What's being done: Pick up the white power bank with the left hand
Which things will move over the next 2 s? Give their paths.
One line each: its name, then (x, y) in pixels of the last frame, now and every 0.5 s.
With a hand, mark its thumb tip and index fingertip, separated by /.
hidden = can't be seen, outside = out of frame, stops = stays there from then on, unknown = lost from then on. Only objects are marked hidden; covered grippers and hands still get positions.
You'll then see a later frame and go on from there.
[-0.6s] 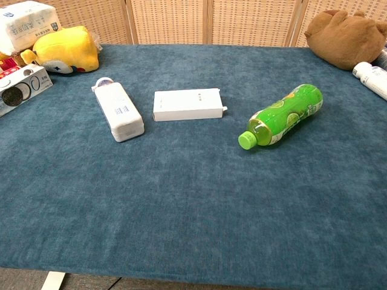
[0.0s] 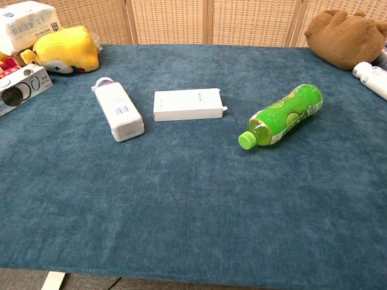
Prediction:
white power bank: (119, 110) (119, 110) (119, 111) (119, 114) (118, 62)
left robot hand: outside (57, 117)/(112, 73) (73, 120)/(119, 83) (99, 125)/(130, 98) (98, 73)/(126, 44)

